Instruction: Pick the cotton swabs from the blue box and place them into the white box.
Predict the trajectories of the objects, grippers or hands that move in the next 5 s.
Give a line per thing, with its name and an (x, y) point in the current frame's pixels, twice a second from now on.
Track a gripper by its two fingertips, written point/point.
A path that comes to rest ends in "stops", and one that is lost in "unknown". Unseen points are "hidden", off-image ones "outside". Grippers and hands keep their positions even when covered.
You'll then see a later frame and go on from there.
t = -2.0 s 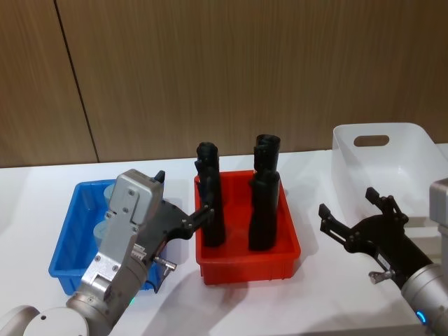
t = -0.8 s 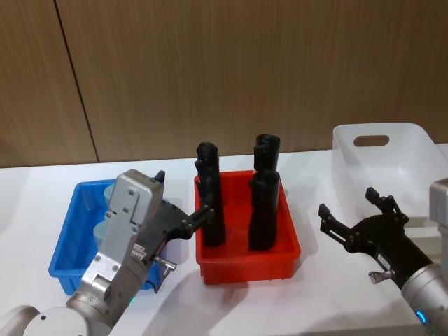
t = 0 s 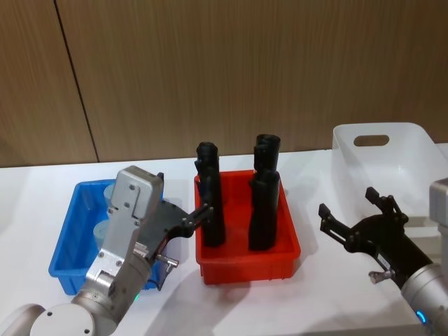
cotton swab jar with blue lid: (111, 242) hidden (111, 242) (111, 242) (111, 242) (111, 242) (111, 242) (111, 242) (111, 242) (111, 234) (121, 208)
robot's left gripper: (160, 181)/(206, 199) (133, 187)/(178, 199) (103, 199)/(147, 206) (91, 207)/(134, 211) (89, 216)/(130, 217) (88, 227)/(128, 227) (87, 233)/(127, 233) (88, 236)/(127, 236) (91, 238)/(123, 238) (94, 233)/(120, 234) (102, 200)/(129, 205)

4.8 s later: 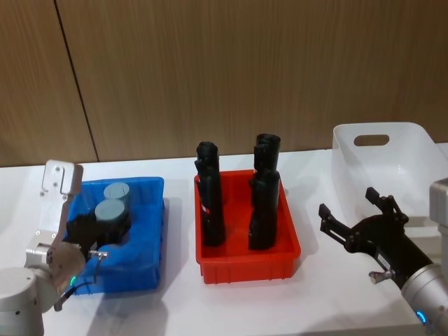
cotton swab jar with blue lid: (113, 223) (133, 186) (177, 169) (221, 155) (261, 152) (287, 147) (305, 144) (311, 142) stops
robot's left gripper: (97, 217)/(123, 220) (115, 178)/(143, 185) (154, 152)/(180, 162) (205, 141)/(230, 153) (246, 137)/(268, 150) (273, 130)/(294, 143) (292, 126)/(313, 139) (298, 125)/(319, 138) stops
robot's right gripper: (322, 207)/(367, 191) (322, 207)/(367, 190) (322, 207)/(367, 190) (322, 207)/(367, 190) (322, 207)/(367, 191) (322, 207)/(367, 190) (322, 207)/(367, 190) (321, 207)/(366, 191) (309, 216)/(351, 194) (311, 217)/(352, 193) (327, 207)/(370, 186)

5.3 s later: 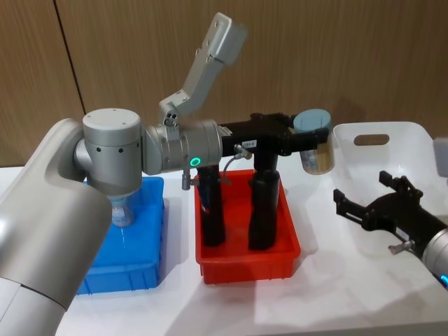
robot's right gripper: (336, 192)/(379, 174) (330, 180)/(373, 162) (315, 184)/(357, 162) (304, 181)/(345, 158) (300, 176)/(341, 153) (297, 172)/(338, 148) (293, 168)/(333, 145) (291, 164)/(331, 141) (297, 155)/(323, 141) (298, 149)/(325, 136) (297, 147)/(324, 133)

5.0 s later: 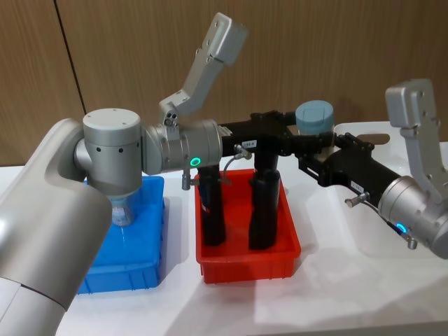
cotton swab jar with blue lid: (316, 134) (316, 138) (330, 153) (366, 154) (395, 161) (402, 174) (402, 180) (402, 183) (397, 188) (385, 200) (386, 201)
robot's right gripper: (297, 147)/(324, 133) (298, 151)/(324, 138) (311, 164)/(337, 153) (348, 165)/(374, 156) (380, 168)/(406, 162) (388, 186)/(413, 179) (388, 192)/(412, 185) (389, 195)/(412, 188) (387, 196)/(414, 188) (383, 198)/(419, 187) (383, 196)/(420, 184)

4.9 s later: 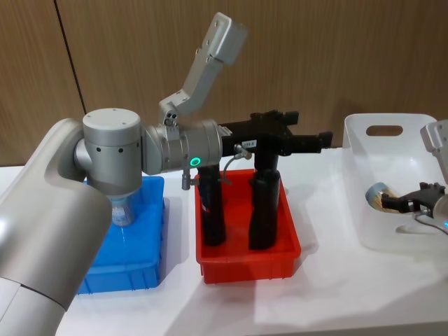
robot's left gripper: (295, 121)/(326, 141) (295, 121)/(326, 141) (295, 121)/(326, 141) (295, 121)/(326, 141) (295, 121)/(326, 141) (290, 123)/(322, 144) (257, 139)/(291, 161) (224, 153)/(261, 176) (195, 165)/(235, 187) (166, 177)/(211, 198) (161, 179)/(207, 199)
robot's right gripper: (383, 197)/(419, 186) (382, 186)/(419, 174) (381, 176)/(419, 164) (390, 169)/(431, 159) (405, 165)/outside (402, 167)/outside (352, 191)/(397, 177) (322, 206)/(367, 190) stops

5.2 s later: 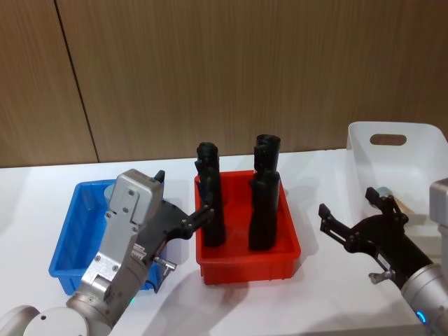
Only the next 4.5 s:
robot's right gripper: (322, 207)/(367, 190) (322, 207)/(367, 190) (322, 207)/(367, 191) (321, 207)/(366, 190) (311, 201)/(352, 184) (292, 196)/(329, 178) (279, 193)/(312, 174) (269, 188)/(300, 170) (263, 185)/(292, 167) (258, 184)/(287, 167)

